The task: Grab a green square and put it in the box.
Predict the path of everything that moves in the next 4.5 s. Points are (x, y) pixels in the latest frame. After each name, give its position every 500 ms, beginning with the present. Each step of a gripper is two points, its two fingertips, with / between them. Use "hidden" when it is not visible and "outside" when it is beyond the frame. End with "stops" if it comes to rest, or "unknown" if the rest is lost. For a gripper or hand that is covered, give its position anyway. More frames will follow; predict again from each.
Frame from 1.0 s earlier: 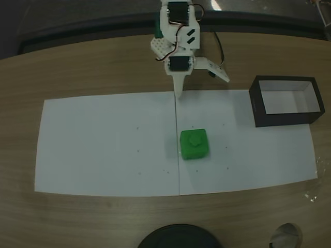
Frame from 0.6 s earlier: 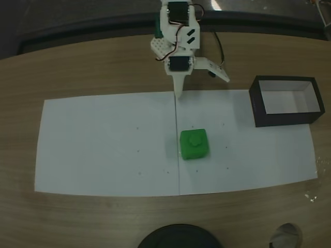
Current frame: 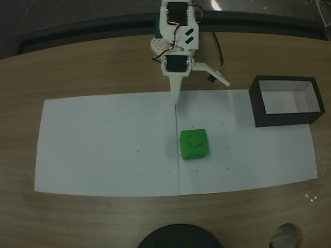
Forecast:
green cube block: (194, 144) (194, 144) (194, 144) (214, 140) (233, 136) (296, 69) (284, 88) (275, 98) stops
white robot gripper: (175, 103)/(175, 104) (198, 92)/(205, 84) (214, 119)/(220, 135) (222, 125)/(232, 140) (230, 130)/(243, 145) (287, 64)/(310, 68) (276, 83)/(297, 88) (277, 75)/(301, 83) outside (161, 87)/(161, 88)

